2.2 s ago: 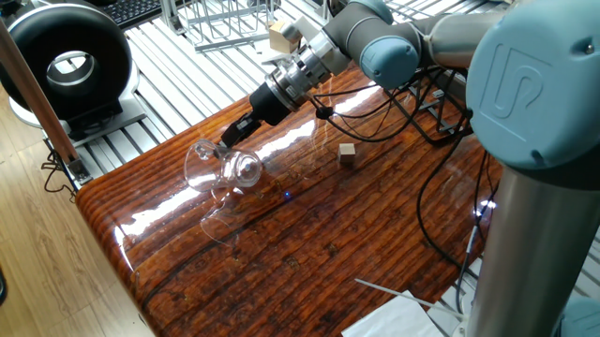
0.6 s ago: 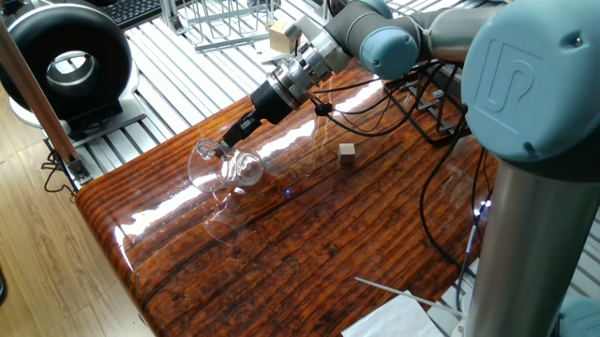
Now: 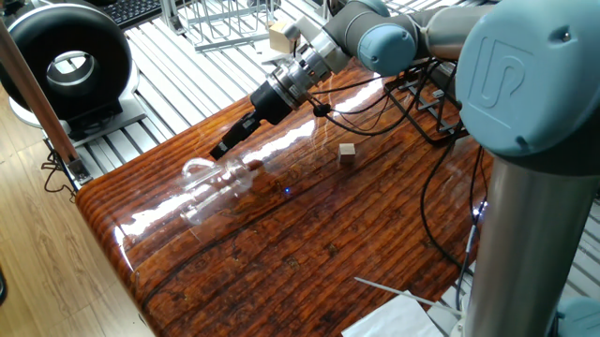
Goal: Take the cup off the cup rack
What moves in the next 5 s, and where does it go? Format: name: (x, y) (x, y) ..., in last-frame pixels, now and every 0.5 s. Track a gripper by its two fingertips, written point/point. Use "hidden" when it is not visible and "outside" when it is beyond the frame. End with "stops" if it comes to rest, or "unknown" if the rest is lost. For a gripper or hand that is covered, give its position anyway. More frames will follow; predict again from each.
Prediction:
gripper: (212, 154)/(216, 152) (215, 154)/(220, 152) (224, 152)/(229, 148) (238, 150)/(244, 144) (278, 135)/(280, 132) (306, 117)/(308, 114) (321, 107)/(322, 102) (329, 106)/(330, 103) (324, 107)/(324, 106) (319, 109)/(320, 108) (318, 124)/(318, 124)

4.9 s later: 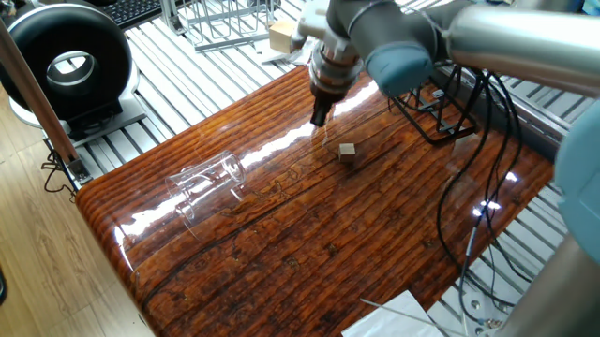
gripper: (317, 123)/(317, 123) (321, 118)/(321, 118) (333, 109)/(333, 109) (337, 106)/(337, 106) (335, 107)/(335, 107) (333, 113)/(333, 113) (331, 126)/(331, 126) (329, 132)/(329, 132) (323, 127)/(323, 126) (320, 137)/(320, 136) (310, 154)/(310, 154)

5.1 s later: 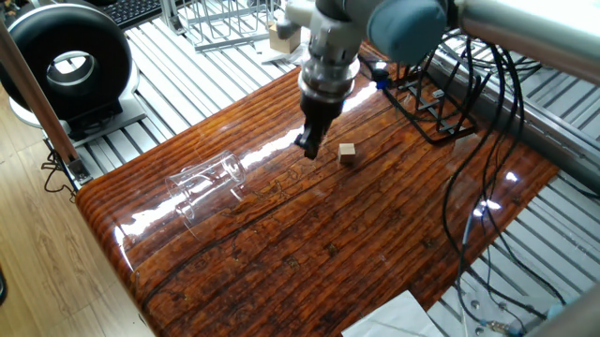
gripper: (308, 157)/(308, 157) (295, 158)/(296, 157) (299, 143)/(299, 143) (309, 139)/(309, 139) (315, 136)/(315, 135) (312, 131)/(312, 130) (314, 128)/(314, 127) (312, 126)/(312, 126) (299, 123)/(300, 123) (300, 121)/(300, 120) (284, 114)/(285, 113)

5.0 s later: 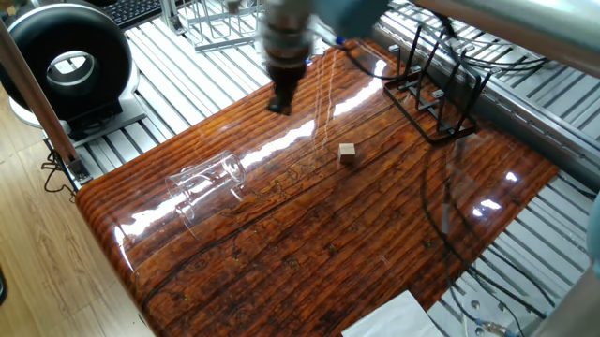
gripper: (283, 114)/(283, 113) (255, 130)/(255, 129) (247, 142)/(247, 141) (246, 128)/(246, 127) (229, 127)/(229, 126) (226, 129)/(227, 129) (200, 142)/(201, 141) (175, 160)/(176, 159) (160, 176)/(161, 176) (156, 184)/(157, 184) (164, 184)/(164, 183)

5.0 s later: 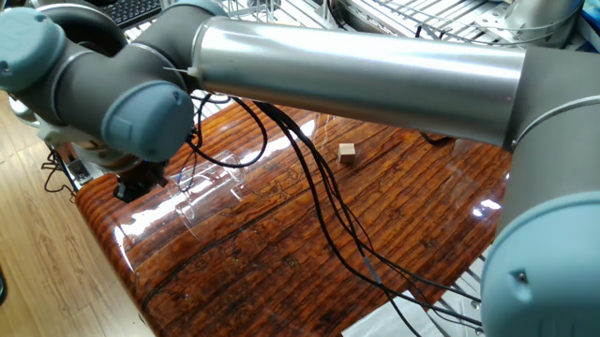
clear glass cup with handle: (206, 183) (206, 183) (206, 183) (207, 177) (209, 170) (210, 162) (208, 154) (206, 148) (205, 149) (205, 152) (210, 153)
gripper: (164, 184)/(164, 183) (168, 183)/(168, 183) (171, 180)/(172, 179) (175, 172)/(175, 171) (184, 160)/(184, 159) (191, 147)/(191, 147) (195, 125)/(195, 124) (196, 121)/(196, 120) (194, 122)/(194, 122) (201, 131)/(201, 131) (210, 132)/(210, 131)

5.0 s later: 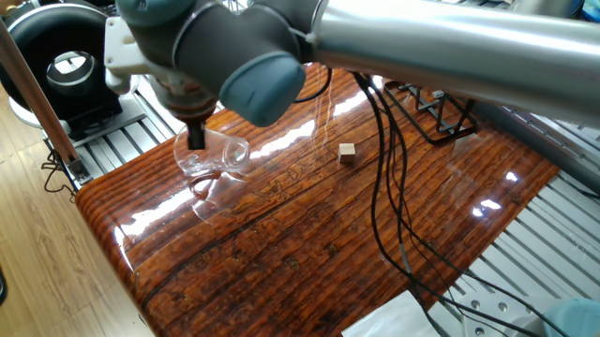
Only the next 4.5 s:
clear glass cup with handle: (210, 153) (214, 151) (217, 192) (215, 191) stops
gripper: (209, 132)/(209, 132) (223, 125)/(223, 124) (234, 120)/(234, 119) (203, 127)/(203, 127) (169, 147)/(170, 146) (170, 171)/(170, 171) (193, 169)/(193, 168) (204, 164)/(204, 163) (206, 167)/(206, 167) (212, 167)/(212, 166)

